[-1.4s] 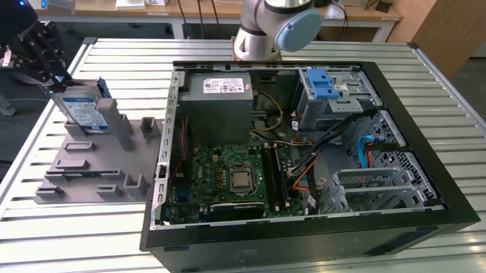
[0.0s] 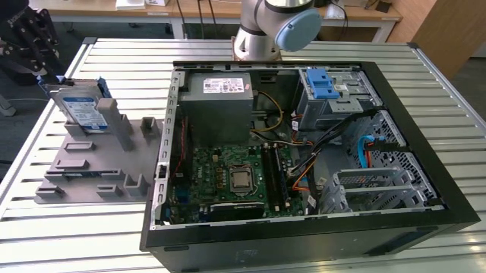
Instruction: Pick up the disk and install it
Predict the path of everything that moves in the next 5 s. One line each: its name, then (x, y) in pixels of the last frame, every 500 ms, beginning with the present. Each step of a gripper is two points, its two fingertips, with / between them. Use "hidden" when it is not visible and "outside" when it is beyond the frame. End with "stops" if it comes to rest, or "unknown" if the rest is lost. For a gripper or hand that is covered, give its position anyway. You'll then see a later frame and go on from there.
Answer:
black two-finger gripper: (53, 83)/(63, 74) (52, 84)/(62, 73) (50, 85)/(61, 72) (49, 85)/(60, 71) (47, 86)/(59, 70) (46, 86)/(59, 69) (45, 86)/(59, 67) stops

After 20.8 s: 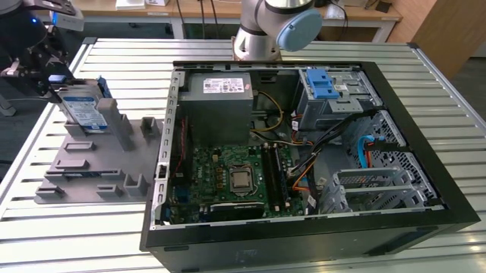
black two-finger gripper: (60, 103)/(74, 78) (60, 103)/(73, 79) (61, 103)/(73, 80) (62, 103)/(73, 80) (62, 104)/(73, 81) (62, 104)/(73, 81) (62, 104)/(73, 81) (64, 103)/(72, 84) (65, 102)/(71, 86) stops

